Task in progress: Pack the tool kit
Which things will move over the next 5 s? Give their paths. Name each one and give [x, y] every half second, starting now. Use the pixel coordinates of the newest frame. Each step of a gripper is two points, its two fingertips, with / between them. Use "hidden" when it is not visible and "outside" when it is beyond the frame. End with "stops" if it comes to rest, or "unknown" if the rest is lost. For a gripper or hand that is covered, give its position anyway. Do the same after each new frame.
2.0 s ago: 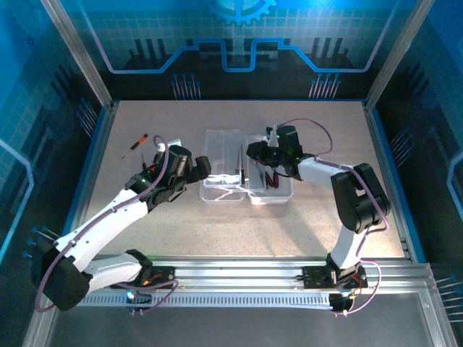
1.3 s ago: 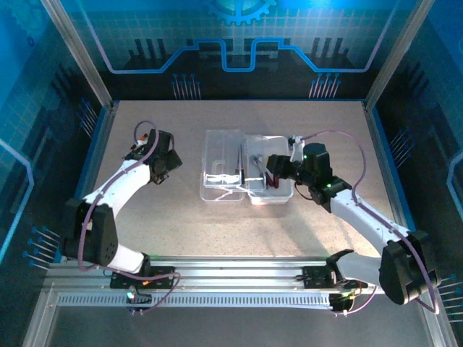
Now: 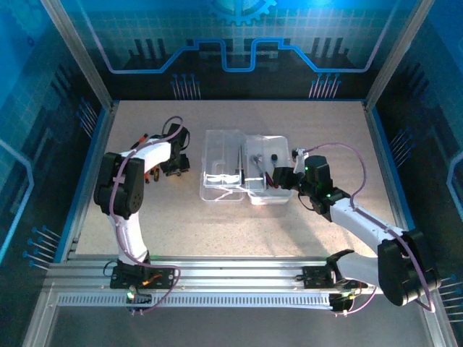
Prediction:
file with yellow and black handle: [177, 158] [177, 158] hidden [242, 144] [259, 158] [263, 161] [263, 161] [259, 159] [251, 162] [247, 167] [246, 168]
left gripper: [174, 171]/[182, 170] [178, 170]/[182, 169] [196, 168]/[200, 167] [236, 166]/[240, 166] [250, 176]/[255, 177] [255, 179]/[260, 181] [255, 180]/[261, 182] [237, 176]/[245, 173] [212, 169]/[212, 159] [208, 172]/[206, 161] [188, 174]/[191, 166]
right gripper: [273, 179]/[275, 172] [273, 179]/[275, 172] [274, 176]/[276, 169] [275, 170]/[277, 162] [271, 162]/[274, 154] [265, 157]/[268, 150] [264, 154]/[266, 149] [259, 149]/[260, 145] [251, 149]/[252, 145] [247, 153]/[249, 147] [257, 164]/[259, 158]

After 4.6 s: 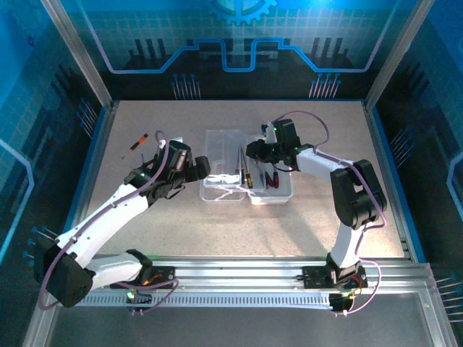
file with black and yellow handle: hidden hidden [158, 163] [159, 163] [165, 162] [176, 164] [184, 167] [184, 169] [184, 170] hidden [231, 154]
left gripper: [207, 173]/[205, 162] [183, 175]/[187, 167] [158, 176]/[169, 171] [156, 177]/[167, 172] [162, 175]/[168, 173] [174, 177]/[178, 176] [182, 180]/[186, 180] [182, 182]/[187, 182] [185, 177]/[189, 176] [200, 170]/[205, 170] [225, 176]/[229, 177]
right gripper: [247, 153]/[248, 147] [260, 167]/[262, 160] [273, 180]/[275, 173] [275, 178]/[276, 170] [276, 176]/[277, 169] [277, 175]/[279, 167] [278, 174]/[279, 167] [278, 174]/[280, 167] [278, 173]/[279, 166] [274, 167]/[276, 159] [265, 157]/[267, 149]

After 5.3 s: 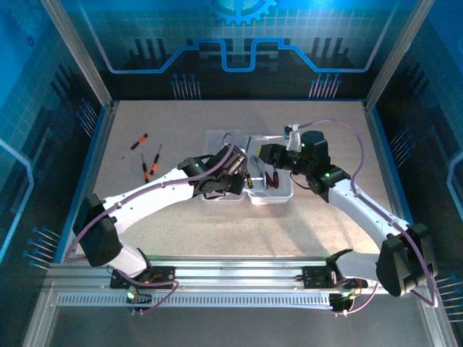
file with black and yellow handle: [243, 158] [247, 160] [251, 160] [255, 156] [255, 163] stops
orange and black screwdriver: [156, 160] [156, 160] [156, 160] [156, 160] [156, 160] [156, 160] hidden hidden [156, 160] [162, 157] [168, 153]
left gripper: [234, 180]/[239, 181] [238, 183]/[248, 185] [237, 183]/[248, 183] [219, 177]/[220, 165] [215, 180]/[216, 169] [214, 178]/[213, 166] [192, 171]/[195, 162] [173, 166]/[180, 159] [157, 162]/[166, 157] [160, 159]/[168, 155] [167, 156]/[173, 153]
right gripper: [258, 154]/[260, 147] [255, 152]/[256, 147] [253, 148]/[254, 145] [253, 141]/[254, 137] [253, 146]/[254, 141] [254, 148]/[255, 142] [264, 155]/[265, 148] [269, 165]/[271, 158] [273, 175]/[274, 168] stops

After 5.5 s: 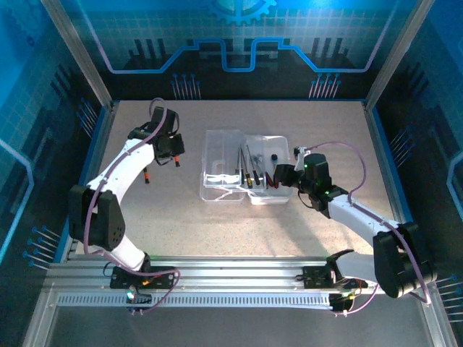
orange and black screwdriver: [175, 150] [229, 160] [237, 165] [231, 161] [225, 162] stops
orange and black screwdriver: [145, 168] [145, 168] [145, 168] [145, 168] hidden [145, 168] [145, 168] [145, 168] [163, 166] [171, 161] [207, 145]
left gripper: [174, 153]/[178, 152] [227, 159]/[231, 159] [234, 163]/[239, 163] [229, 160]/[239, 160] [208, 152]/[215, 145] [145, 163]/[155, 155] [140, 168]/[150, 160] [143, 170]/[148, 167] [161, 167]/[165, 165] [170, 163]/[174, 161] [206, 147]/[210, 146]

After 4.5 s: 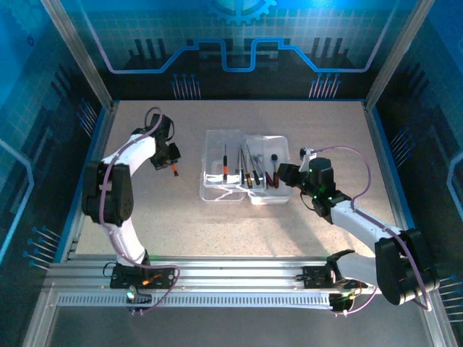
orange and black screwdriver: [171, 161] [207, 145] [226, 157] [233, 162] stops
orange and black screwdriver: hidden [135, 145] [135, 145] [135, 145] hidden [135, 145] [135, 145] [138, 147] [142, 155] [147, 163] [146, 165]
left gripper: [170, 163]/[174, 161] [206, 147]/[210, 146] [224, 158]/[228, 158] [231, 162]/[237, 162] [211, 145]/[219, 143] [153, 137]/[163, 129] [134, 133]/[145, 125] [136, 140]/[146, 132] [139, 147]/[149, 139] [141, 155]/[153, 146] [142, 165]/[152, 158]

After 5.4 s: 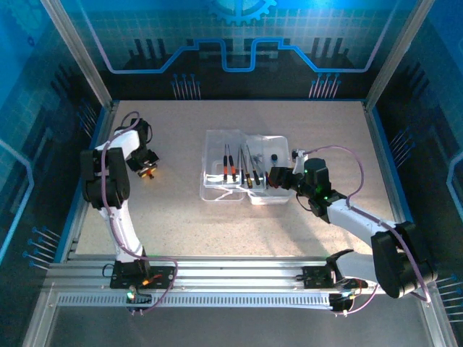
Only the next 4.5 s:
file with yellow and black handle: [246, 168] [246, 168] [246, 168] [246, 168] [246, 168] [246, 168] [245, 168] [244, 167] [241, 166] [237, 164]
file with black and yellow handle: [253, 165] [253, 165] [253, 165] [253, 165] [253, 165] [253, 165] [253, 165] [251, 165] [247, 164] [243, 164]
orange and black screwdriver: [145, 166] [181, 164] [218, 162] [229, 162] [235, 163] [235, 163] stops
clear plastic toolbox: [246, 167] [246, 167] [246, 167] [246, 167] [246, 167] [246, 167] [245, 167] [243, 166] [237, 166] [231, 166]
left gripper: [143, 173]/[151, 168] [180, 170]/[186, 167] [216, 167]/[221, 166] [227, 167]/[233, 167] [232, 168]/[238, 168] [206, 177]/[211, 173] [191, 186]/[193, 180] [201, 188]/[201, 184] [202, 179]/[203, 175] [203, 171]/[204, 166]
right gripper: [269, 179]/[271, 172] [269, 179]/[271, 172] [270, 179]/[271, 171] [270, 178]/[272, 171] [271, 178]/[272, 171] [284, 175]/[285, 169] [293, 175]/[294, 170] [289, 180]/[290, 177] [280, 182]/[281, 178] [272, 184]/[273, 179]

